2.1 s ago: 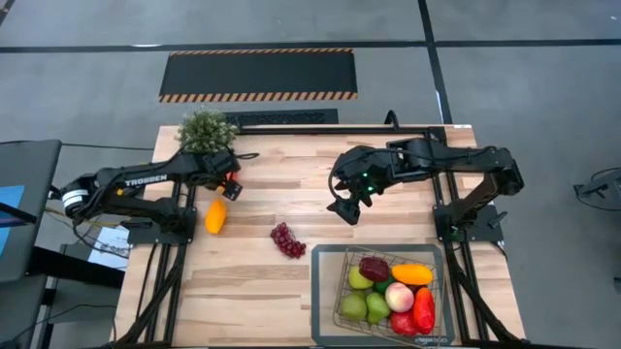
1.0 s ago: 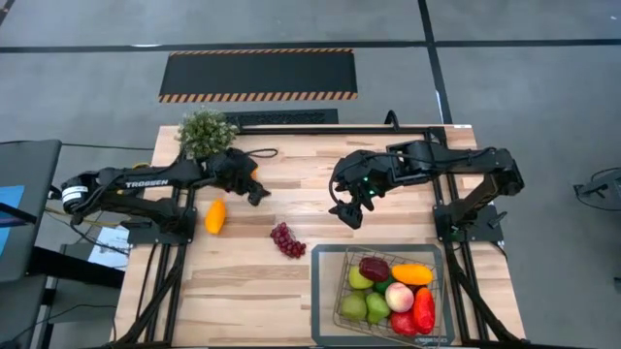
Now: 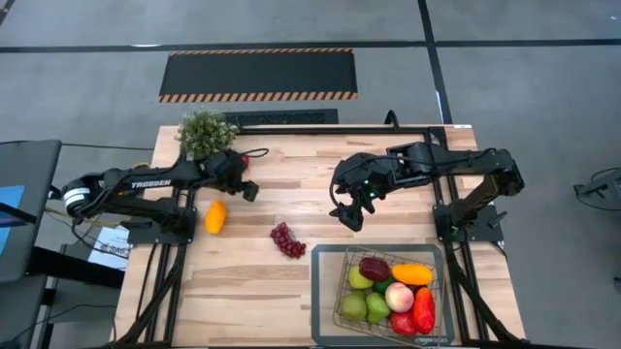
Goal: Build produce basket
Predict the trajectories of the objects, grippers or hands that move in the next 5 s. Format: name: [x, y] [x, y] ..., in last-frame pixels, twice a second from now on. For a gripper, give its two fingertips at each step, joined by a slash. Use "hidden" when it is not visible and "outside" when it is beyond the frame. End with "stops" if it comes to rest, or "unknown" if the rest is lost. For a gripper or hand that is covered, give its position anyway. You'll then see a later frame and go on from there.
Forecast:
red-orange mango: [236, 166] [234, 166] [233, 166] [234, 167] [233, 173] [230, 186] [234, 178] [239, 171] [292, 153] [317, 147] [322, 149]
robot's left gripper: [250, 186]/[259, 191] [292, 199]/[297, 203] [253, 163]/[253, 164] [233, 161]/[233, 161] [263, 184]/[263, 184] [265, 187]/[266, 188] [222, 179]/[235, 189] [224, 197]/[238, 208] [272, 209]/[280, 217] [270, 174]/[280, 183] [254, 159]/[265, 167]
robot's right gripper: [330, 214]/[336, 193] [326, 202]/[333, 181] [324, 203]/[331, 181] [322, 213]/[328, 190] [323, 213]/[330, 191] [323, 210]/[329, 187] [325, 210]/[330, 188] [326, 211]/[331, 188] [324, 210]/[329, 187] [310, 182]/[319, 162] [299, 158]/[315, 150]

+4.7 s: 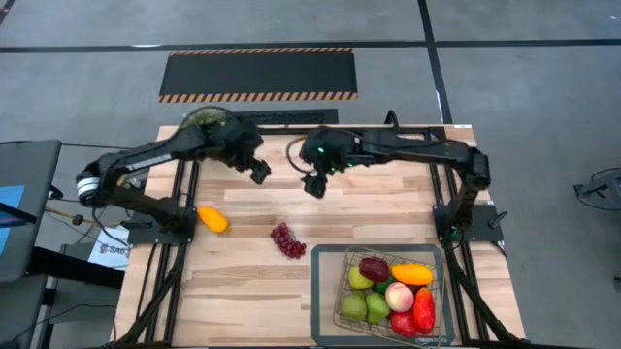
red-orange mango: [320, 147] [323, 150] [321, 150] [320, 153] [323, 172] [325, 190] [330, 202] [336, 203] [345, 204] [352, 206] [350, 207]
robot's left gripper: [261, 165]/[271, 174] [253, 159]/[264, 167] [265, 151]/[273, 161] [305, 143]/[311, 152] [314, 144]/[321, 153] [316, 196]/[319, 200] [276, 197]/[278, 207] [255, 164]/[262, 175] [246, 157]/[255, 168] [245, 151]/[254, 163] [250, 149]/[259, 161]
robot's right gripper: [301, 177]/[309, 157] [299, 158]/[316, 151] [305, 155]/[323, 149] [341, 149]/[360, 140] [340, 162]/[360, 152] [342, 165]/[361, 153] [334, 192]/[341, 173] [322, 226]/[323, 206] [333, 219]/[333, 200] [335, 209]/[338, 191] [332, 194]/[346, 180]

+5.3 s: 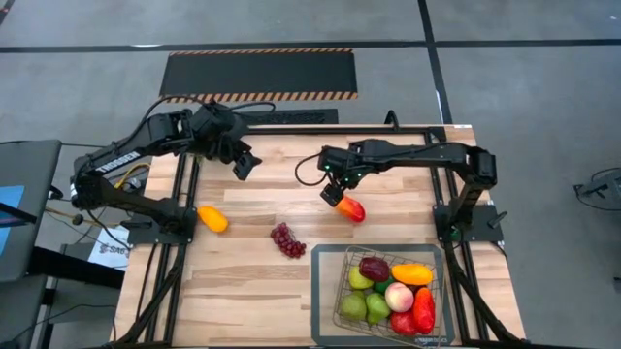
robot's left gripper: [251, 149]/[261, 160] [240, 112]/[248, 123] [166, 57]/[176, 69] [188, 83]/[198, 95] [191, 83]/[202, 95] [191, 84]/[202, 95] [204, 88]/[220, 103] [195, 93]/[208, 109] [189, 95]/[202, 112] stops
robot's right gripper: [330, 196]/[343, 182] [332, 191]/[344, 176] [328, 189]/[341, 175] [328, 188]/[341, 175] [325, 187]/[339, 174] [326, 188]/[339, 174] [322, 184]/[335, 169] [335, 186]/[349, 169] [341, 212]/[353, 196] [346, 218]/[358, 204] [349, 219]/[359, 208]

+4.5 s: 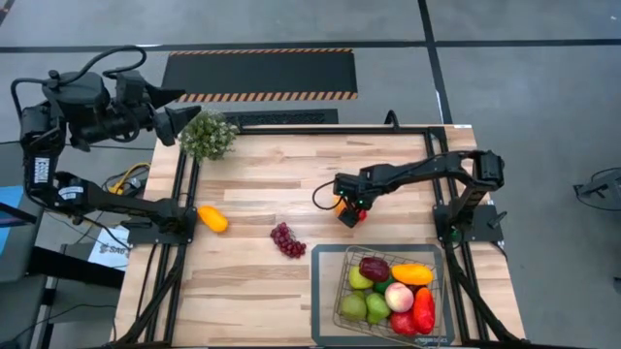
red-orange mango: [349, 207] [344, 206] [337, 208] [330, 226] [352, 266] [361, 271] [363, 269] [367, 284] [365, 288] stops
robot's left gripper: [186, 92]/[201, 107] [186, 93]/[201, 109] [186, 94]/[200, 109] [185, 98]/[200, 114] [189, 98]/[205, 115] [207, 95]/[223, 116] [205, 91]/[222, 111] stops
robot's right gripper: [347, 219]/[359, 204] [349, 219]/[359, 208] [335, 216]/[344, 206] [328, 234]/[335, 222] [357, 281]/[368, 267] [366, 279]/[376, 262] [372, 278]/[378, 259] [375, 297]/[380, 278] [370, 298]/[378, 281] [366, 303]/[373, 286] [367, 303]/[379, 281]

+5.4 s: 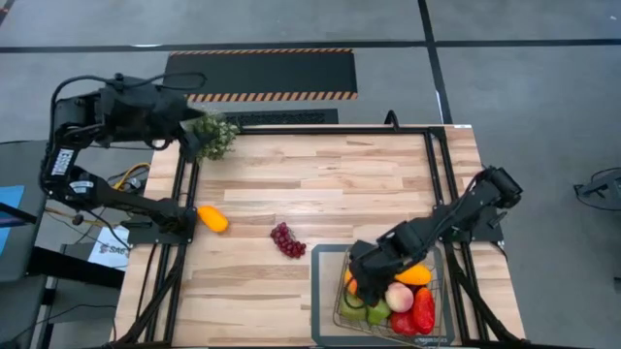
yellow mango: [213, 218] [213, 218] [213, 218] [213, 218] [213, 218] [213, 219] [219, 215] [229, 209] [237, 213] [241, 212] [260, 209]
bunch of red grapes: [287, 240] [287, 240] [287, 240] [287, 240] [287, 240] [287, 240] [287, 240] [300, 247] stops
robot's left gripper: [206, 115]/[220, 134] [210, 156]/[225, 173] [204, 194]/[226, 199] [205, 208]/[227, 212] [203, 213]/[226, 216] [203, 220]/[225, 219] [230, 222]/[251, 223] [277, 209]/[292, 222] [254, 196]/[268, 213] [223, 196]/[244, 205] [232, 214]/[252, 220]
robot's right gripper: [364, 295]/[376, 273] [357, 256]/[367, 232] [356, 237]/[364, 213] [359, 236]/[365, 211] [363, 233]/[368, 208] [368, 230]/[371, 205] [372, 227]/[374, 201] [367, 226]/[367, 200] [364, 227]/[364, 201] stops

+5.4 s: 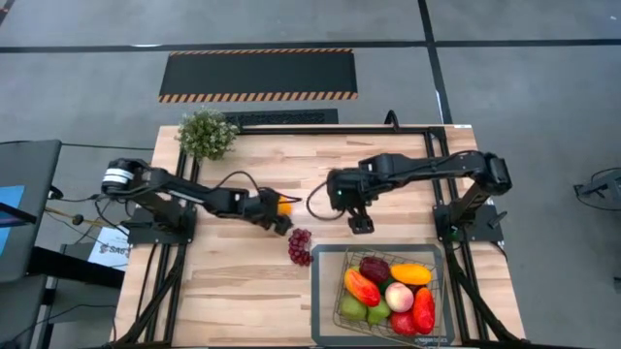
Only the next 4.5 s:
yellow mango: [276, 206] [275, 206] [275, 205] [277, 203] [277, 203] [277, 203] [283, 201] [286, 203] [303, 201] [344, 271]
robot's left gripper: [278, 216]/[292, 224] [284, 212]/[295, 219] [255, 205]/[262, 210] [231, 176]/[232, 179] [228, 170]/[229, 174] [228, 171]/[229, 176] [227, 169]/[229, 174] [226, 167]/[229, 172] [225, 162]/[228, 168] [221, 150]/[227, 159]
robot's right gripper: [350, 224]/[346, 199] [315, 200]/[315, 176] [290, 207]/[289, 185] [261, 191]/[265, 172] [265, 189]/[271, 169] [265, 203]/[272, 185] [269, 209]/[277, 192] [275, 210]/[282, 198] [283, 200]/[291, 186] [330, 277]/[341, 262]

